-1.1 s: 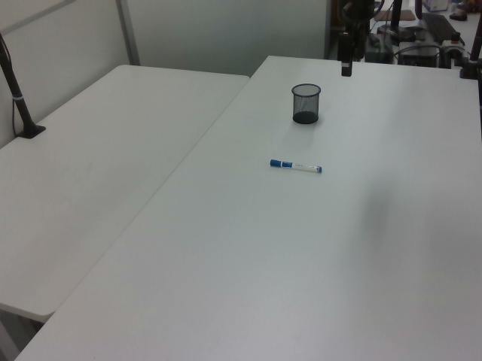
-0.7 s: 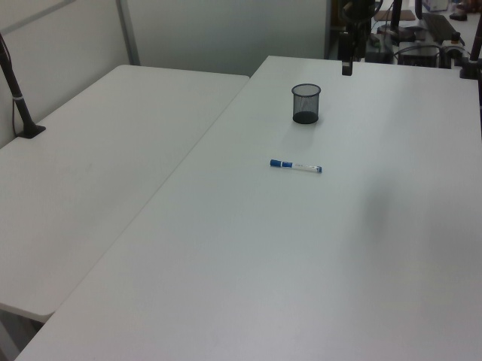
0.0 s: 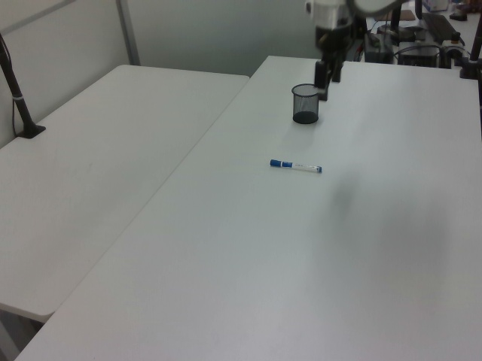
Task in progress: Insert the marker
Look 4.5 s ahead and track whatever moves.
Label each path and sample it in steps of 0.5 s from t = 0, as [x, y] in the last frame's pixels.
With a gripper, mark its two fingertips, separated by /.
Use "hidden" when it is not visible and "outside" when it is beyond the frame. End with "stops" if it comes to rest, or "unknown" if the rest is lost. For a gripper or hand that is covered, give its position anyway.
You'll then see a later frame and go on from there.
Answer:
blue and white marker: [296, 166] [296, 166] [297, 163] [300, 130] [306, 59] [301, 66] [299, 77] [305, 97] stops
gripper: [336, 83]/[324, 100] [295, 150]/[285, 166] [287, 160]/[284, 165] [276, 137]/[274, 140] [296, 53]/[293, 55] [294, 54]/[291, 57] [291, 66]/[287, 68] [287, 66]/[273, 77] [283, 82]/[269, 97] [311, 69]/[300, 85]

